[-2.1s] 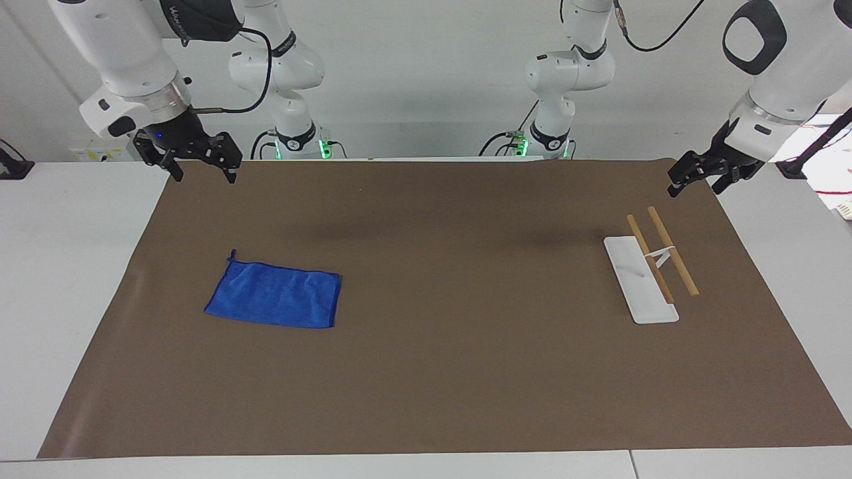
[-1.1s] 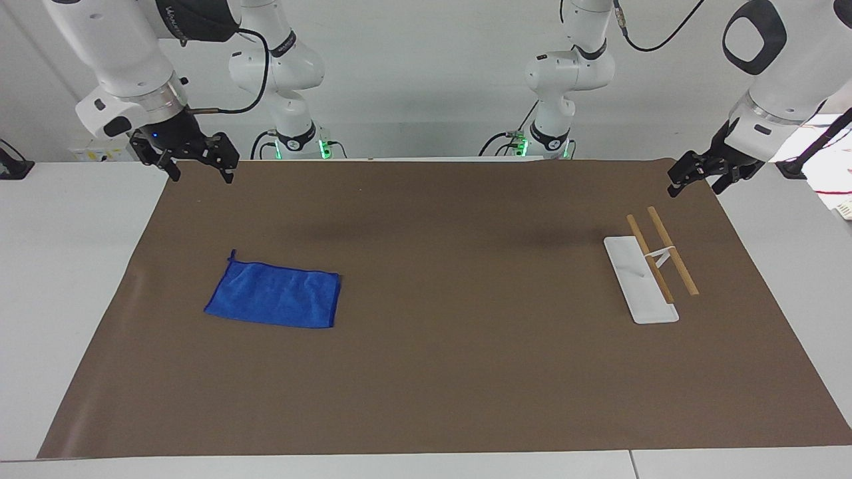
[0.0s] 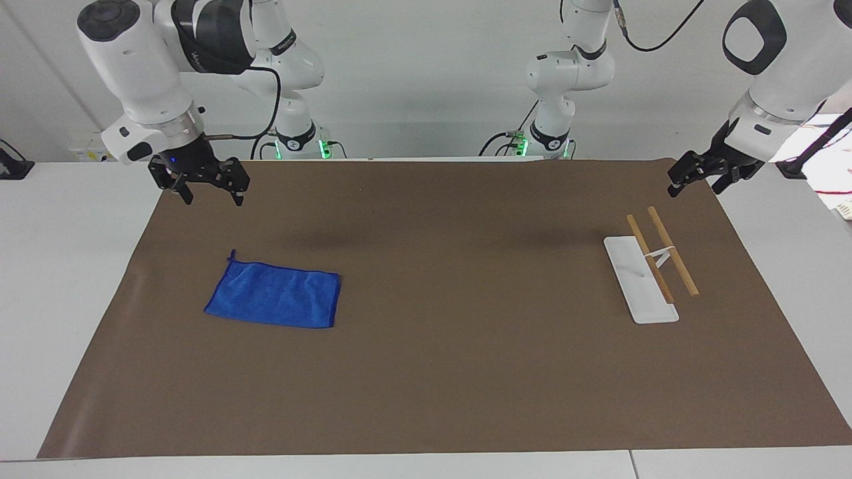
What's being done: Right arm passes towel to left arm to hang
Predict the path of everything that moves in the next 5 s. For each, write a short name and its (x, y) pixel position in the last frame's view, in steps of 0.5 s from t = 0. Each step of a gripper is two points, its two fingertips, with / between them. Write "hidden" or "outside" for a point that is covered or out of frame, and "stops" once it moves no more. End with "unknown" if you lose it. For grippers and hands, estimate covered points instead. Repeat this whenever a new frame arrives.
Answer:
blue towel: (273, 294) (273, 294) (273, 294) (273, 296) (274, 298) (282, 298) (299, 285) (391, 269) (470, 254) (504, 246) (517, 235)
robot's left gripper: (674, 194)/(715, 190) (674, 194)/(715, 190) (674, 194)/(715, 190) (674, 194)/(715, 190) (674, 194)/(715, 190) (674, 194)/(715, 190) (674, 194)/(715, 190) (674, 194)/(715, 190) (674, 194)/(715, 190) (668, 194)/(709, 191) (651, 201)/(691, 196)
robot's right gripper: (190, 203)/(237, 204) (223, 248)/(264, 249) (237, 273)/(275, 274) (237, 289)/(273, 291) (246, 294)/(269, 294) (261, 288)/(264, 288) (295, 263)/(298, 263) (391, 248)/(393, 248) (471, 238)/(473, 239) (503, 234)/(505, 234) (516, 224)/(517, 224)

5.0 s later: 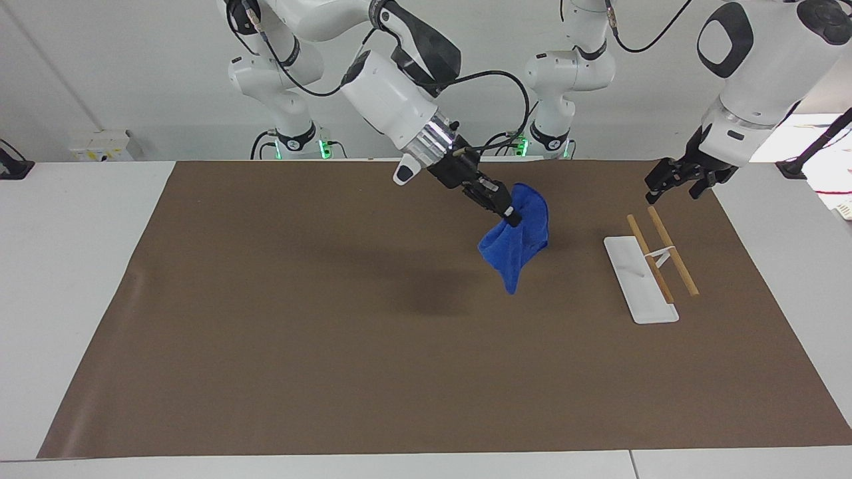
blue towel: (516, 236) (528, 233) (538, 228) (543, 224) (543, 224) (544, 231) (561, 253) (612, 269) (660, 263) (681, 257) (673, 256)
robot's left gripper: (652, 200)/(692, 195) (613, 222)/(641, 213) (590, 248)/(595, 228) (567, 258)/(559, 230) (556, 252)/(551, 237) (561, 245)/(560, 244) (579, 254)/(579, 253) (633, 261)/(632, 260) (696, 257)/(695, 256) (735, 239)/(734, 238) (711, 241)/(710, 240)
robot's right gripper: (516, 224)/(517, 224) (528, 223)/(530, 223) (540, 217)/(541, 217) (546, 211)/(547, 212) (545, 212)/(547, 213) (542, 216)/(544, 216) (496, 244)/(521, 244) (382, 294)/(422, 296) (301, 294)/(345, 297) (218, 244)/(266, 250) (155, 190)/(205, 197)

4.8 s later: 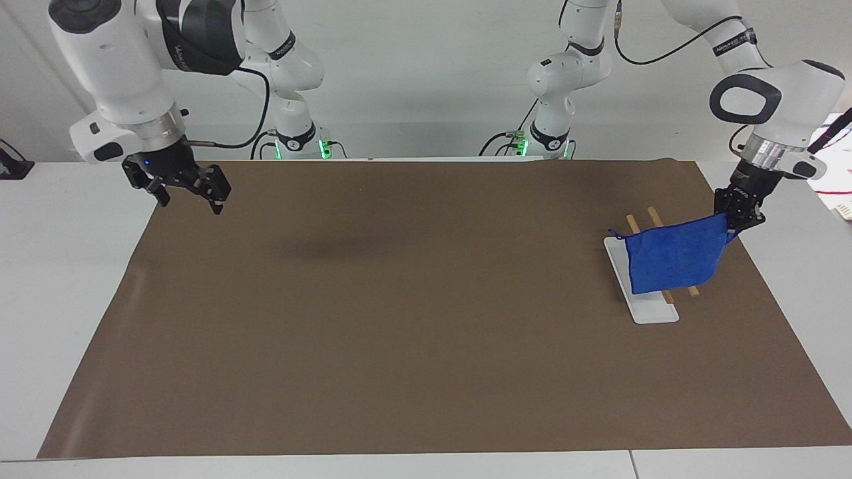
blue towel: (676, 254) (666, 261) (664, 263) (658, 266) stops
robot's left gripper: (720, 239)/(719, 238) (697, 243)/(696, 243) (731, 246)/(714, 231) (742, 242)/(736, 221) (695, 243)/(721, 231) (659, 229)/(695, 221) (641, 212)/(679, 206) (647, 204)/(689, 200) stops
robot's right gripper: (167, 206)/(217, 213) (158, 183)/(209, 189) (172, 183)/(222, 187) (174, 183)/(224, 186) (172, 182)/(221, 186) (169, 182)/(219, 186) (171, 182)/(220, 186) (173, 182)/(222, 186) (174, 182)/(223, 185) (174, 182)/(223, 185) (166, 182)/(216, 185)

